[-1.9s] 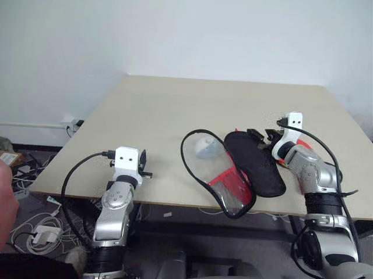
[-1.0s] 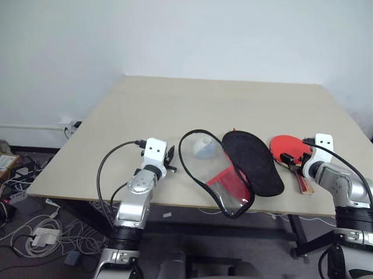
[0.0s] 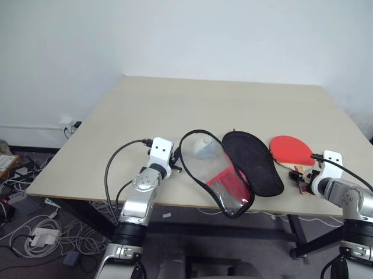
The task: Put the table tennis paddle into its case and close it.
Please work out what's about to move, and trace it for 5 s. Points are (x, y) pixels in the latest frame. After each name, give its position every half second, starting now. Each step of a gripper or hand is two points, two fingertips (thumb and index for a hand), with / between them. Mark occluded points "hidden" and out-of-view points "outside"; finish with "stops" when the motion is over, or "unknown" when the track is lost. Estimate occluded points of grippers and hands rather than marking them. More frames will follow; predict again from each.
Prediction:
red table tennis paddle: (294, 159) (292, 155) (258, 141) (253, 153) (251, 158) stops
red and black paddle case: (233, 169) (233, 169) (233, 169) (233, 169) (237, 168) (244, 166) (251, 164) (255, 164) stops
blue and white plush keychain: (206, 148) (206, 148) (206, 148) (206, 148) (207, 148) (208, 148) (208, 150) (211, 151) (212, 151) stops
left gripper: (180, 147)/(173, 151) (178, 148)/(172, 151) (180, 148)/(173, 151) (179, 148)/(173, 151) (189, 150)/(183, 152) (216, 156)/(210, 154) (247, 152)/(241, 149) (246, 160)/(240, 158) (243, 173)/(238, 170) (251, 168)/(245, 166) (255, 166)/(249, 165)
right gripper: (290, 173)/(305, 171) (292, 172)/(303, 169) (262, 158)/(273, 156) (259, 169)/(269, 165) (263, 160)/(275, 157) (276, 125)/(293, 127) (291, 102)/(311, 109) (296, 107)/(316, 115) (290, 112)/(310, 120) (291, 118)/(312, 126) (293, 124)/(314, 132)

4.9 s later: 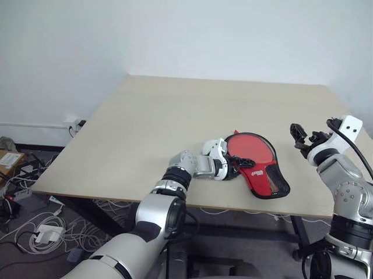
red table tennis paddle: (252, 159) (252, 159) (252, 159) (255, 160) (251, 169) (247, 180) stops
red and black paddle case: (256, 164) (255, 164) (255, 164) (257, 165) (252, 175) (245, 188) stops
blue and white plush keychain: (214, 151) (214, 151) (214, 151) (214, 151) (212, 153) (209, 156) (208, 157) (206, 158) (206, 159) (207, 163) (206, 158)
left gripper: (255, 164)/(249, 163) (252, 174)/(247, 172) (251, 174)/(247, 173) (252, 176)/(248, 174) (243, 186)/(239, 184) (231, 197)/(228, 195) (222, 188)/(218, 185) (214, 171)/(209, 168) (212, 158)/(207, 153) (214, 166)/(207, 156) (213, 162)/(207, 153)
right gripper: (292, 124)/(314, 132) (295, 125)/(317, 133) (297, 126)/(319, 134) (298, 126)/(320, 134) (295, 125)/(317, 133) (292, 123)/(314, 131) (271, 134)/(292, 138) (247, 151)/(266, 151) (231, 164)/(249, 163) (233, 164)/(246, 162) (234, 164)/(244, 162)

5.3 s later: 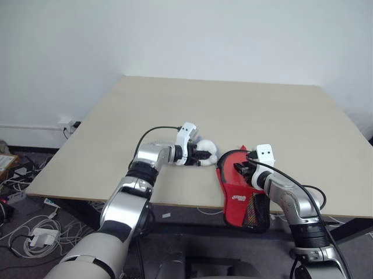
blue and white plush keychain: (205, 152) (214, 141) (231, 136) (242, 138) (246, 139) (237, 141) (241, 145) (245, 149) (247, 150) (246, 150) (243, 148)
left gripper: (212, 155)/(207, 148) (219, 142)/(214, 137) (235, 138)/(230, 133) (248, 141)/(241, 135) (255, 145)/(242, 135) (242, 145)/(228, 133) (239, 159)/(228, 144) (237, 173)/(228, 154) (245, 182)/(236, 162) (249, 186)/(239, 167) (251, 185)/(241, 167)
right gripper: (234, 164)/(244, 162) (234, 166)/(244, 163) (235, 170)/(245, 165) (235, 171)/(245, 166) (232, 174)/(243, 168) (226, 180)/(236, 175) (231, 167)/(245, 164) (236, 155)/(255, 153) (241, 149)/(260, 147) (241, 149)/(259, 148) (240, 149)/(253, 146)
human hand on the left: outside outside (0, 100)/(8, 96) (2, 113)/(15, 118) outside outside outside outside outside outside outside

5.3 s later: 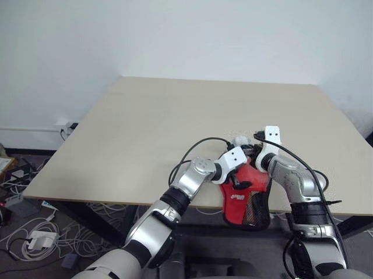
red and black paddle case: (245, 188) (246, 188) (247, 188) (250, 189) (251, 190) (252, 191) (251, 191) (251, 190) stops
blue and white plush keychain: (242, 146) (256, 133) (290, 149) (303, 181) (305, 209) (307, 241) (285, 249) (275, 246) (263, 243) (260, 248) (265, 244)
left gripper: (252, 184)/(241, 167) (253, 184)/(242, 167) (254, 184)/(244, 167) (255, 184)/(244, 166) (255, 184)/(245, 167) (256, 185)/(245, 168) (255, 185)/(245, 168) (243, 176)/(232, 159) (211, 175)/(202, 156) (186, 176)/(174, 159) (186, 174)/(172, 158)
right gripper: (240, 148)/(249, 145) (251, 134)/(258, 130) (290, 151)/(294, 146) (307, 178)/(315, 174) (308, 210)/(317, 204) (312, 248)/(320, 238) (299, 251)/(308, 234) (289, 190)/(300, 176) (267, 153)/(281, 145) (257, 136)/(272, 130) (268, 138)/(283, 135)

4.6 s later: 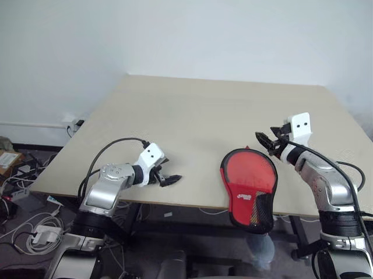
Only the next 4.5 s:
red table tennis paddle: (250, 181) (250, 181) (250, 181) (252, 179) (258, 169) hidden hidden hidden hidden hidden
red and black paddle case: (249, 189) (249, 189) (249, 189) (251, 186) (259, 173) hidden hidden hidden hidden hidden
blue and white plush keychain: (260, 249) (266, 242) (271, 230) (268, 239) (280, 235) hidden hidden hidden hidden hidden
left gripper: (182, 177)/(169, 160) (187, 174)/(173, 158) (182, 173)/(166, 159) (185, 161)/(167, 152) (183, 161)/(166, 152) (174, 163)/(156, 155) (167, 165)/(150, 157) (166, 164)/(149, 156) stops
right gripper: (256, 133)/(270, 128) (271, 139)/(286, 137) (287, 135)/(302, 136) (292, 136)/(308, 137) (291, 136)/(307, 137) (279, 133)/(294, 133) (271, 131)/(286, 131) (269, 133)/(284, 133) stops
human hand on the right: outside outside outside (271, 189)/(259, 183) (250, 169)/(244, 185) outside outside outside outside outside

